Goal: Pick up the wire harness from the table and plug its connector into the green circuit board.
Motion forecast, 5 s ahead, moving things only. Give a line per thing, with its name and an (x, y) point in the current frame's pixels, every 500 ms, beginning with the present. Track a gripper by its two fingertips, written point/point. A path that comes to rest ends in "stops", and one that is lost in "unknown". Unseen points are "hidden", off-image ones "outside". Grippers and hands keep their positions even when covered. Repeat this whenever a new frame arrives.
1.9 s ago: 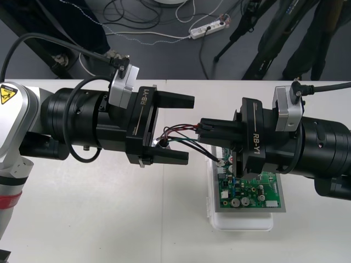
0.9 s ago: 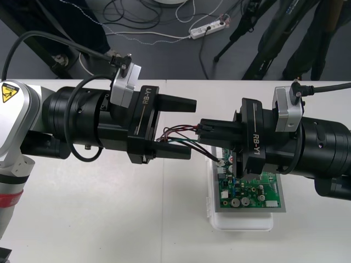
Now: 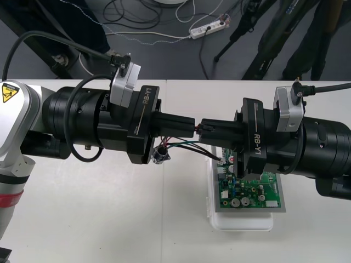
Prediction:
wire harness: (182, 144) (182, 144) (181, 144) (177, 146) (170, 151) (161, 155) (150, 161) (143, 167) (144, 171) (150, 178) (160, 181)
robot's left gripper: (191, 134)/(191, 132) (191, 134)/(191, 132) (190, 134)/(191, 132) (185, 135)/(185, 134) (177, 142)/(177, 140) (161, 142)/(161, 140) (147, 150)/(147, 149) (139, 160)/(139, 159) (141, 169)/(141, 168) (147, 177)/(147, 175) (156, 180)/(156, 179)
robot's right gripper: (199, 132)/(200, 125) (199, 144)/(201, 113) (201, 153)/(205, 101) (210, 160)/(212, 106) (223, 166)/(223, 115) (248, 177)/(243, 130) (267, 160)/(267, 117) (287, 162)/(286, 121) (299, 171)/(296, 133) (299, 183)/(293, 146) (296, 185)/(290, 150)

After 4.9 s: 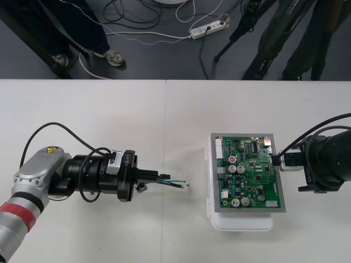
wire harness: (158, 181) (167, 181) (176, 180) (183, 180) (187, 180) (192, 181) (194, 181) stops
robot's left gripper: (154, 180)/(155, 179) (167, 184)/(167, 183) (175, 181)/(175, 180) (183, 179)/(183, 178) (191, 180)/(191, 179) (199, 180)/(199, 179) (200, 181)/(200, 180) stops
robot's right gripper: (299, 184)/(293, 149) (287, 188)/(281, 153) (286, 188)/(281, 154) (279, 190)/(274, 156) stops

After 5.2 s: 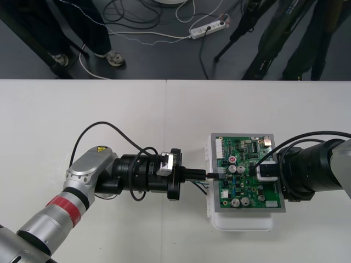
robot's left gripper: (202, 180)/(202, 179) (202, 180)/(202, 179) (202, 180)/(202, 179) (204, 180)/(205, 179) (207, 180)/(207, 179) (207, 180)/(207, 179) (207, 183)/(207, 174) (193, 181)/(193, 162) (162, 174)/(162, 149) (130, 165)/(131, 141) (111, 147)/(114, 122)
robot's right gripper: (278, 192)/(273, 158) (278, 192)/(273, 158) (278, 192)/(273, 158) (278, 192)/(273, 158) (278, 192)/(273, 158) (278, 192)/(273, 158) (278, 192)/(273, 158) (278, 191)/(274, 157) (291, 183)/(287, 149) (304, 177)/(299, 141) (292, 172)/(287, 132)

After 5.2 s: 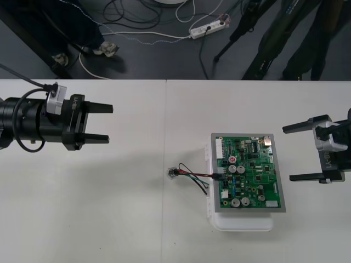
robot's left gripper: (106, 139)/(110, 114) (94, 135)/(100, 106) (88, 144)/(95, 111) (86, 147)/(90, 114) stops
robot's right gripper: (289, 173)/(283, 131) (276, 170)/(272, 124) (276, 163)/(271, 113) (280, 143)/(275, 96) (278, 143)/(274, 99) (274, 148)/(269, 104) stops

